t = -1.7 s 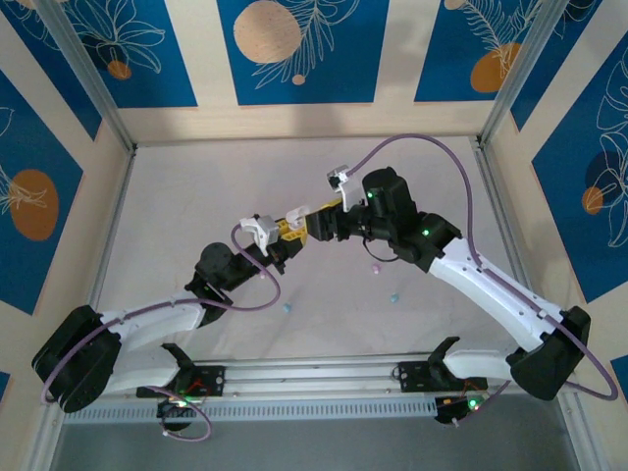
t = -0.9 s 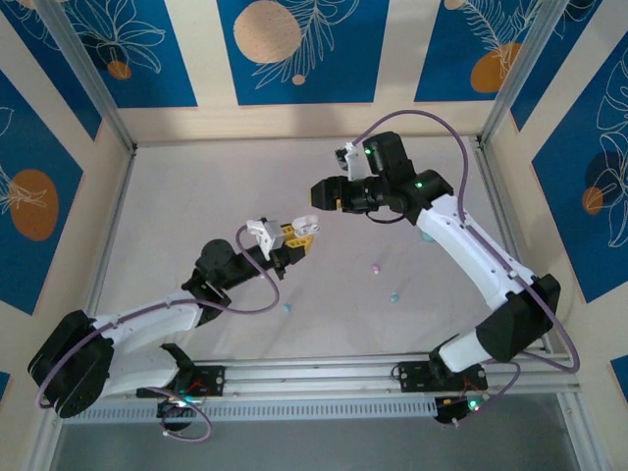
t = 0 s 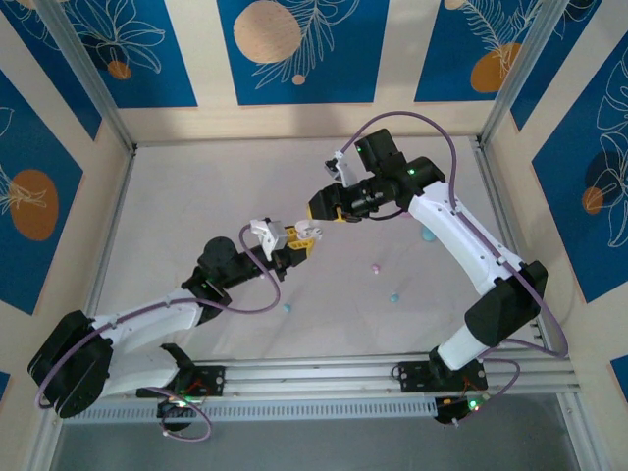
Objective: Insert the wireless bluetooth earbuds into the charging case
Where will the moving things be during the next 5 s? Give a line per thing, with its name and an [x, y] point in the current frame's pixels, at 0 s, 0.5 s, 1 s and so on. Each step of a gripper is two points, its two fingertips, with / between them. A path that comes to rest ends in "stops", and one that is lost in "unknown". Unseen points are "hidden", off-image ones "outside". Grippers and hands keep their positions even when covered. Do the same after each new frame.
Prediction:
robot's left gripper: [310, 234]/[313, 239] [309, 233]/[313, 239] [308, 231]/[311, 237] [312, 234]/[315, 240] [312, 233]/[315, 239] [317, 221]/[321, 223] [314, 228]/[318, 227] [310, 226]/[315, 224] [288, 224]/[305, 222] [272, 210]/[293, 211] [261, 201]/[286, 205]
robot's right gripper: [308, 217]/[322, 218] [311, 222]/[323, 223] [325, 216]/[337, 219] [305, 216]/[318, 219] [313, 226]/[326, 227] [365, 215]/[384, 222] [380, 220]/[398, 230] [390, 218]/[406, 230] [390, 215]/[407, 227] [395, 187]/[414, 195] [395, 192]/[414, 198]

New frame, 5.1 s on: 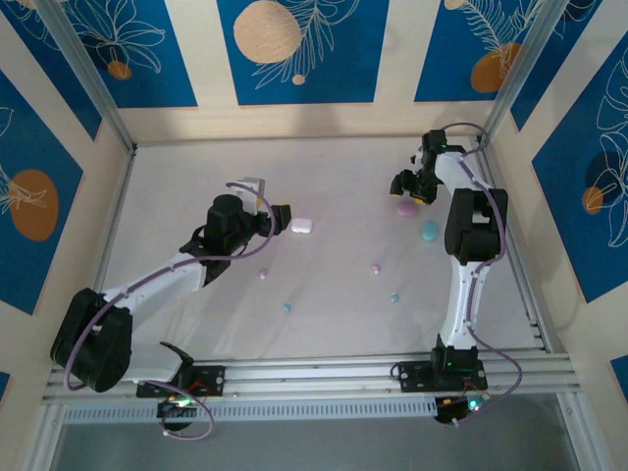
purple charging case: [407, 209] [402, 212] [397, 214] [383, 222] [367, 230] [357, 237] [342, 235] [326, 226] [323, 226] [321, 226] [319, 222]
robot's left gripper: [261, 200]/[286, 204] [254, 201]/[279, 206] [252, 204]/[277, 209] [253, 205]/[278, 210] [249, 208]/[275, 212] [235, 213]/[267, 218] [238, 217]/[264, 217] [284, 207]/[299, 209] [304, 215]/[317, 219] [317, 221]/[323, 223] [315, 216]/[318, 216]
robot's right gripper: [395, 195]/[414, 200] [386, 208]/[405, 213] [385, 214]/[405, 213] [388, 215]/[402, 214] [366, 227]/[379, 224] [340, 242]/[354, 236] [335, 246]/[345, 240] [316, 237]/[323, 224] [311, 236]/[317, 222] [311, 234]/[317, 221] [325, 234]/[336, 215]

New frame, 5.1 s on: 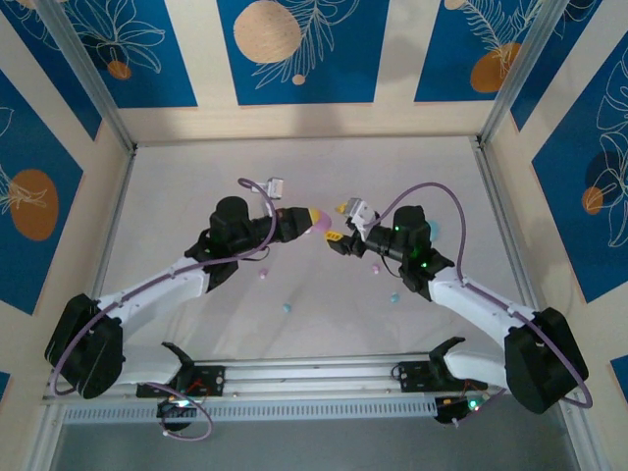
robot's left gripper: [316, 215]/[319, 214] [316, 213]/[319, 212] [317, 213]/[319, 212] [317, 213]/[319, 212] [309, 211]/[317, 213] [293, 221]/[304, 244] [306, 230]/[312, 253] [311, 229]/[315, 244] [312, 232]/[315, 242] [310, 231]/[313, 240] [305, 222]/[310, 232]
robot's right gripper: [324, 231]/[336, 211] [321, 233]/[331, 211] [320, 229]/[327, 211] [318, 228]/[325, 211] [321, 220]/[326, 207] [322, 231]/[322, 219] [318, 240]/[317, 227] [318, 241]/[316, 228] [321, 240]/[318, 223] [321, 229]/[321, 210] [326, 207]/[332, 193]

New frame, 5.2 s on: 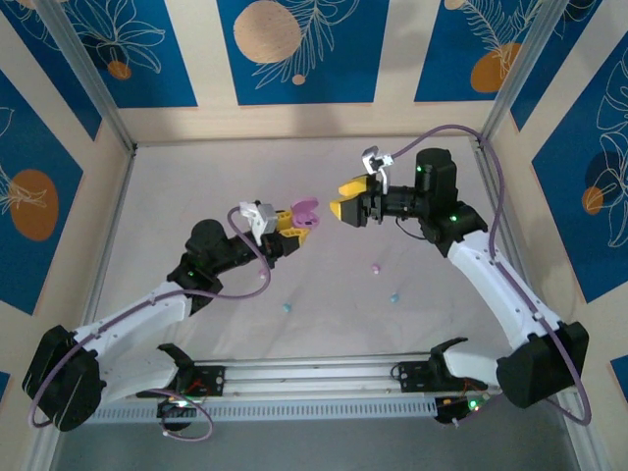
purple charging case: [305, 214] [297, 207] [289, 200] stops
robot's left gripper: [302, 219]/[306, 228] [290, 209]/[296, 217] [287, 207]/[293, 215] stops
robot's right gripper: [331, 204]/[340, 190] [368, 195]/[381, 197] [377, 246]/[388, 251] [372, 262]/[383, 266] [370, 265]/[381, 267] [367, 264]/[376, 266] [365, 265]/[372, 267] [361, 268]/[371, 270] [360, 260]/[371, 262] [357, 262]/[369, 264] [359, 268]/[370, 270]

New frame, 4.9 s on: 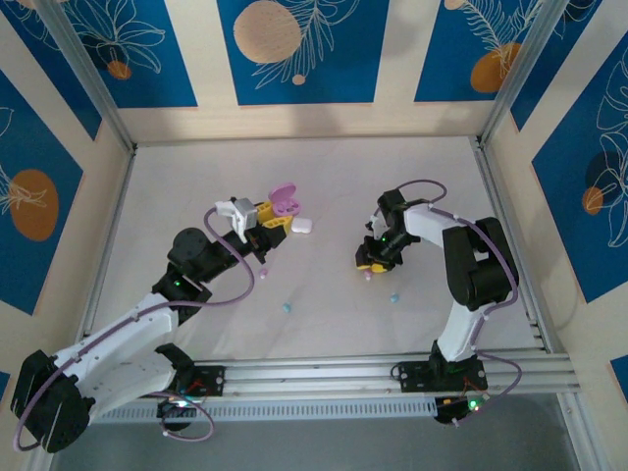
purple earbud: [368, 275] [367, 278] [365, 280] [364, 282] [362, 283] stops
robot's right gripper: [359, 267]/[370, 269] [359, 269]/[369, 271] [360, 273]/[369, 275] [359, 275]/[367, 276] [359, 278]/[367, 278] [355, 279]/[365, 279] [355, 279]/[365, 279] [357, 282]/[366, 282] stops

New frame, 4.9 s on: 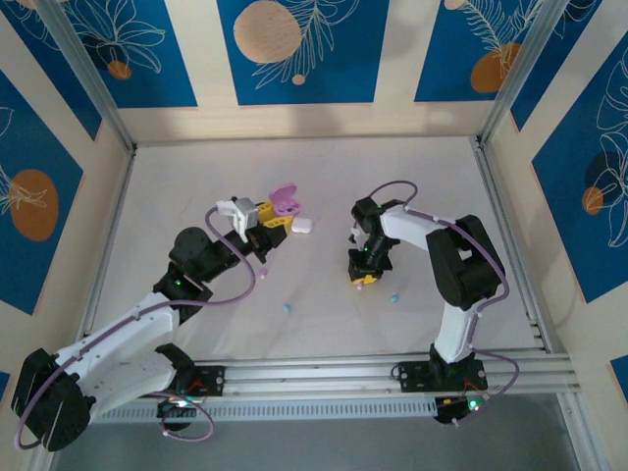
purple earbud: [359, 286] [360, 285] [360, 285] [361, 277] [363, 263] [360, 276] [356, 277] [352, 278] [349, 280] [346, 280] [344, 276]
robot's right gripper: [356, 282]/[363, 282] [358, 281]/[365, 280] [355, 282]/[364, 282] [358, 270]/[365, 270] [362, 258]/[369, 260] [358, 274]/[366, 275] [352, 275]/[362, 276] [346, 273]/[354, 275] [343, 276]/[351, 277] stops

